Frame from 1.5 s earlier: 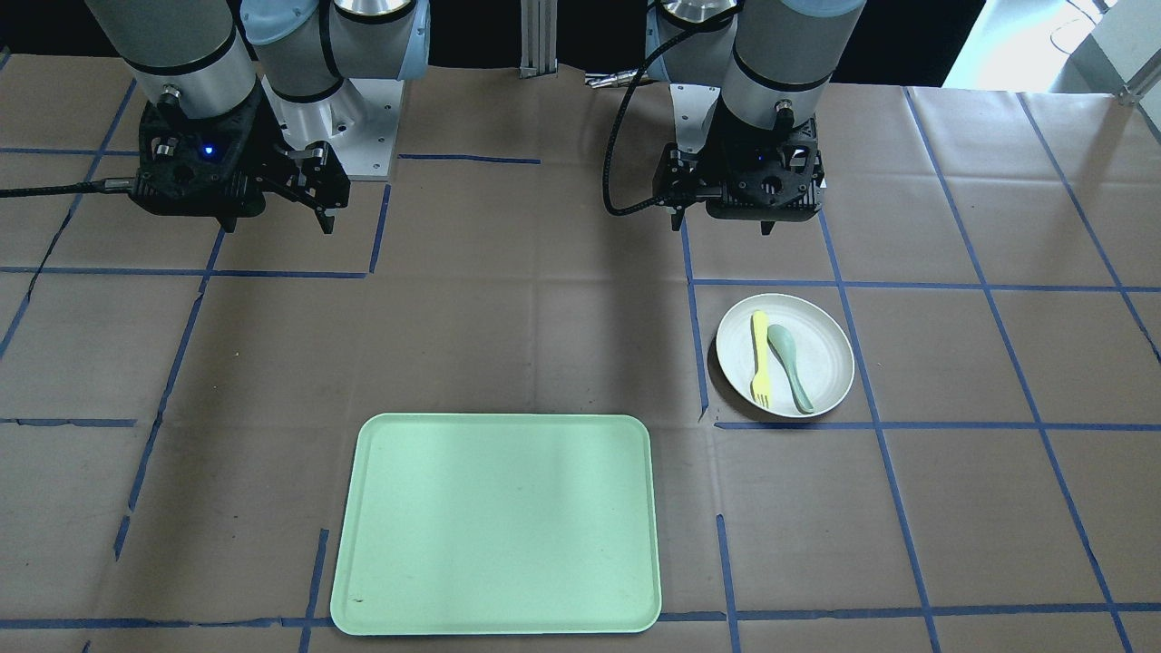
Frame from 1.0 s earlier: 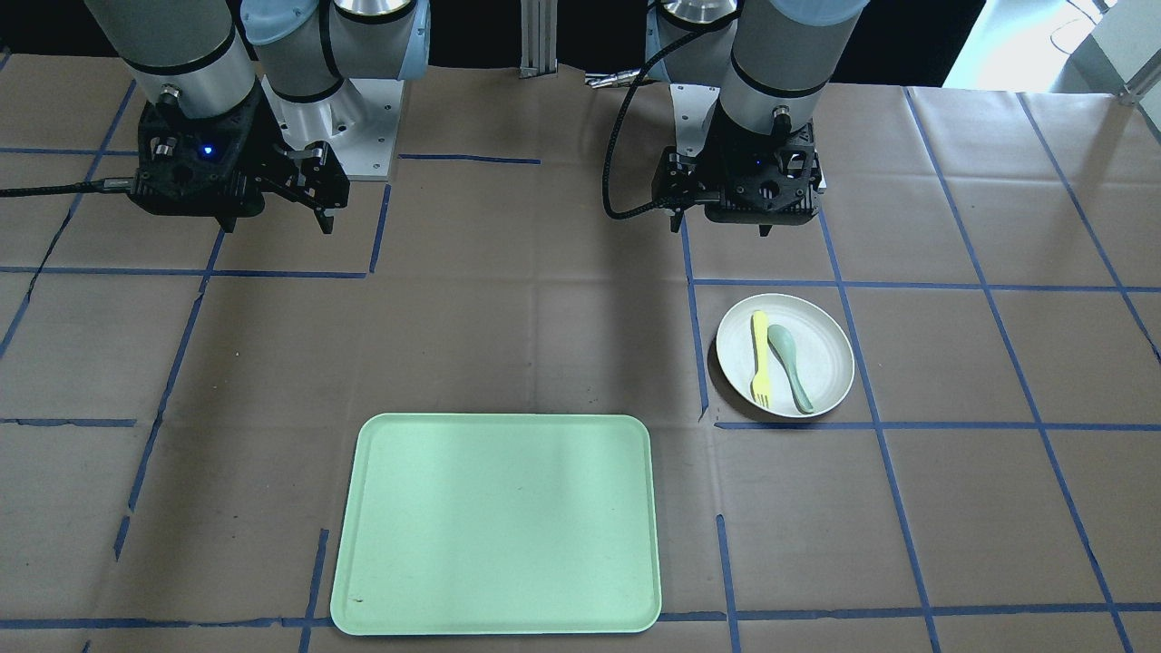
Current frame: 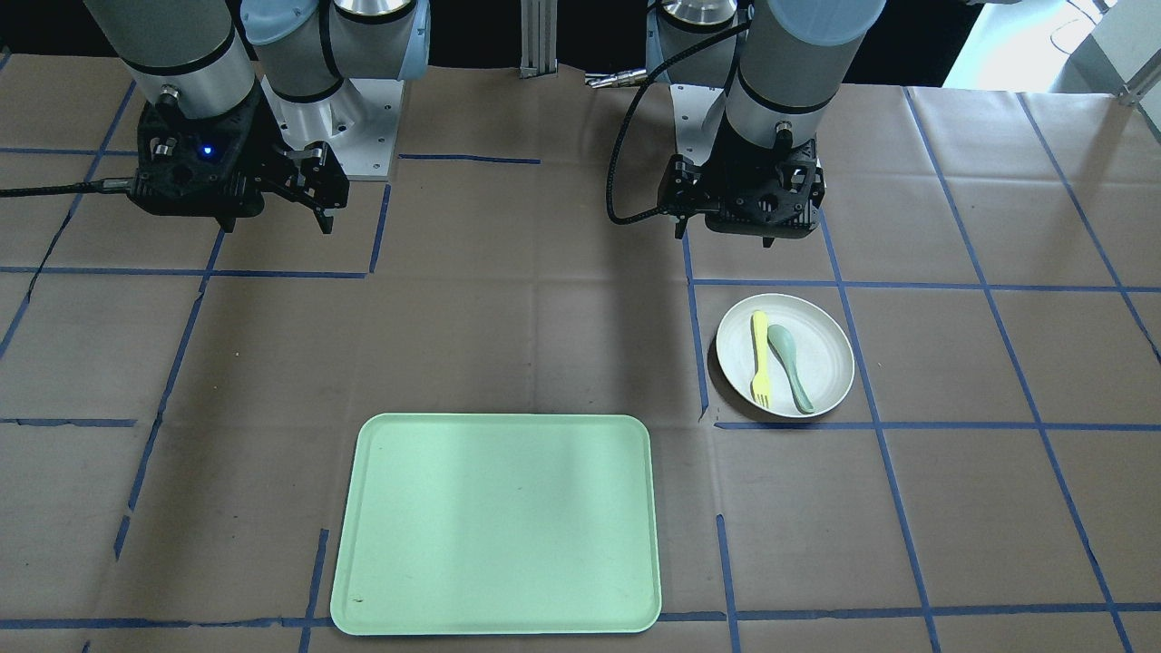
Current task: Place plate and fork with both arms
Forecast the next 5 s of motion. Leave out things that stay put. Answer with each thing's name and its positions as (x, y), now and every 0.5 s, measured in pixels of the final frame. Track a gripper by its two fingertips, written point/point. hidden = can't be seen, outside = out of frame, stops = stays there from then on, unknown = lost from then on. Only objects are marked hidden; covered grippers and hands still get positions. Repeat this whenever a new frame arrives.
white round plate: (784, 355) (784, 355) (784, 355) (784, 355) (784, 355) (784, 355) (784, 355) (781, 355) (769, 355) (719, 362) (637, 374)
yellow plastic fork: (760, 359) (760, 359) (760, 359) (760, 359) (760, 359) (760, 359) (760, 359) (758, 359) (744, 359) (695, 367) (615, 381)
grey-green plastic spoon: (789, 365) (789, 365) (789, 365) (789, 365) (789, 365) (789, 365) (789, 365) (787, 365) (775, 366) (726, 373) (647, 385)
robot's left gripper: (763, 240)/(685, 232) (782, 247)/(705, 241) (810, 267)/(737, 260) (854, 297)/(789, 289) (881, 331)/(823, 321) (875, 352)/(825, 340) (864, 357)/(824, 347) (842, 355)/(829, 352) (831, 354)/(828, 353) (797, 353)/(795, 352) (704, 364)/(702, 363)

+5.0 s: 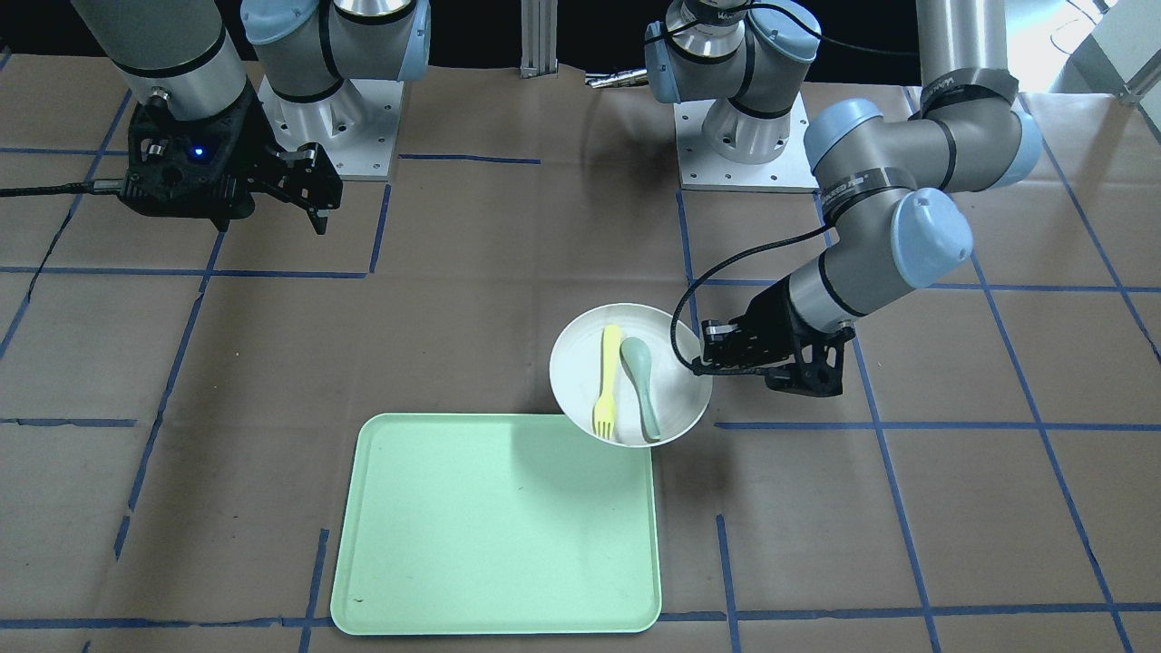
white round plate: (629, 375) (574, 435) (524, 491) (521, 503) (518, 514) stops
yellow plastic fork: (608, 383) (553, 440) (502, 493) (500, 504) (498, 516) stops
grey-green plastic spoon: (640, 386) (586, 446) (537, 502) (535, 513) (534, 524) stops
robot's left gripper: (696, 369)/(694, 369) (621, 452)/(617, 452) (597, 495)/(594, 494) (594, 511)/(591, 510) (610, 502)/(576, 496) (683, 394)/(616, 383) (761, 243)/(685, 234) (792, 187)/(712, 180) (790, 195)/(711, 188) (785, 206)/(708, 200) (782, 212)/(706, 206)
robot's right gripper: (320, 229)/(231, 226) (320, 229)/(230, 226) (320, 229)/(230, 226) (319, 229)/(230, 226) (319, 229)/(230, 226) (322, 232)/(233, 230) (322, 241)/(230, 239) (341, 280)/(249, 279) (456, 364)/(370, 364) (511, 446)/(442, 445) (507, 486)/(465, 484)

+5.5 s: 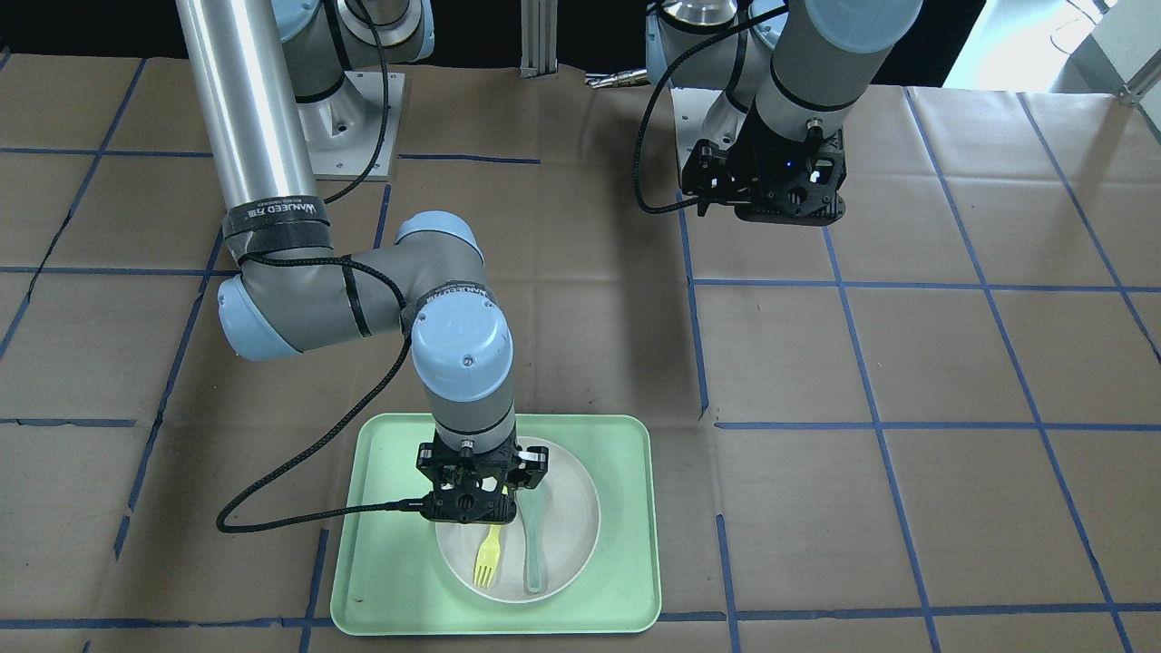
yellow plastic fork: (497, 521) (497, 521) (497, 521) (499, 522) (506, 528) (490, 530) (435, 525) (398, 522) (384, 522) stops
robot's right gripper: (510, 494)/(469, 492) (514, 501)/(473, 500) (515, 505)/(474, 503) (514, 505)/(479, 503) (508, 507)/(493, 506) (520, 506)/(505, 505) (482, 494)/(467, 494) (401, 498)/(386, 498) (398, 501)/(381, 500) (409, 496)/(341, 495) (361, 414)/(278, 417)

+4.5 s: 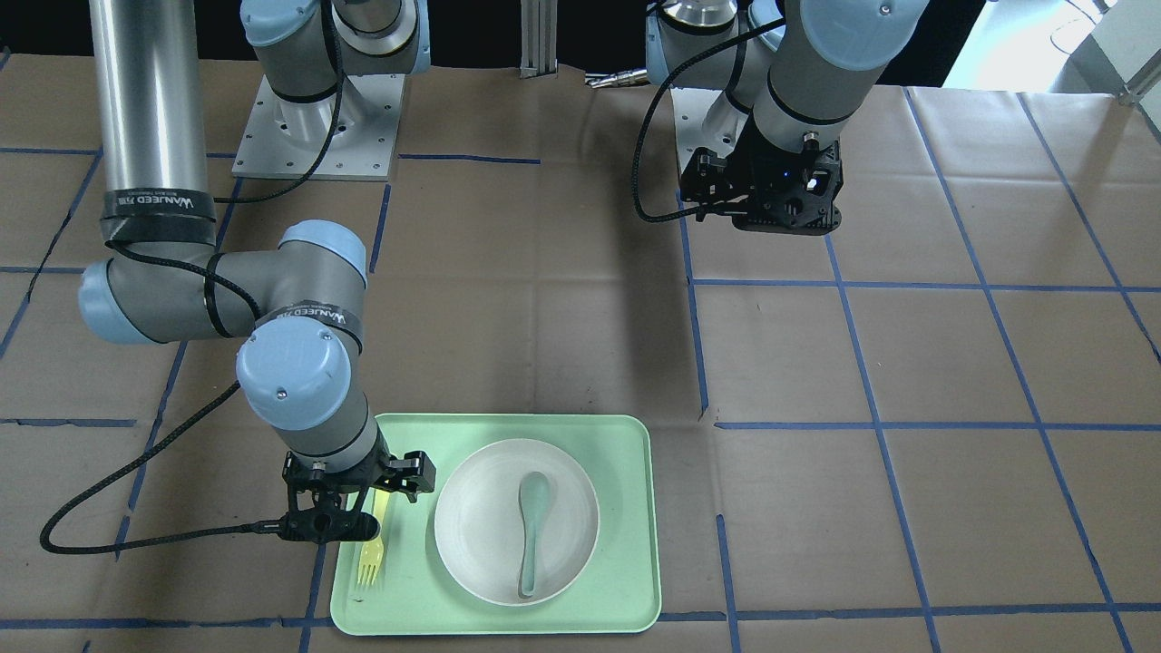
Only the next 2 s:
robot's right gripper: (409, 496)/(341, 495) (361, 414)/(278, 417) (318, 276)/(228, 278) (319, 222)/(228, 222) (327, 226)/(238, 226)

